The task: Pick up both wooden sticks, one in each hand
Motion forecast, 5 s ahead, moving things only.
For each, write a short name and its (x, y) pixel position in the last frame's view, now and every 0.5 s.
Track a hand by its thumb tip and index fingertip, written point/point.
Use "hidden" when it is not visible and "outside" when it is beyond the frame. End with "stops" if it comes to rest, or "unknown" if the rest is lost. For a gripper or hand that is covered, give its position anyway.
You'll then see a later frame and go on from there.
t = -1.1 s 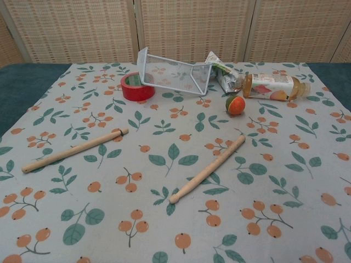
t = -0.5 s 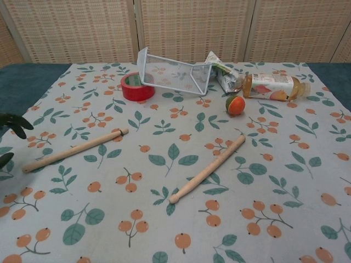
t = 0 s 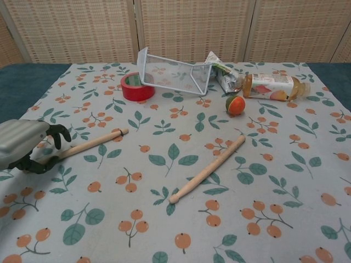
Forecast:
wooden drumstick with dark band: (76, 151) (76, 151) (75, 145) (59, 133) (33, 118) (27, 115) (26, 115) (21, 110) (34, 106) (73, 96) (91, 107)
plain wooden drumstick: (208, 169) (208, 169) (208, 169) (208, 169) (208, 169) (214, 171) (222, 175) (218, 159) (196, 127) (148, 106) (148, 106)
left robot hand: (57, 158)/(58, 148) (60, 161)/(56, 153) (59, 155)/(53, 150) (41, 145)/(35, 139) (12, 134)/(6, 125) (6, 131)/(0, 123) (6, 131)/(0, 122) (1, 126)/(0, 117) (16, 124)/(11, 117) (55, 115)/(50, 110) (71, 126)/(66, 121)
right robot hand: outside outside outside outside (231, 175)/(206, 153) (233, 170)/(220, 159) (235, 169)/(229, 162) (232, 160)/(229, 151) (208, 136)/(207, 125) (163, 121)/(164, 109) (161, 121)/(163, 109)

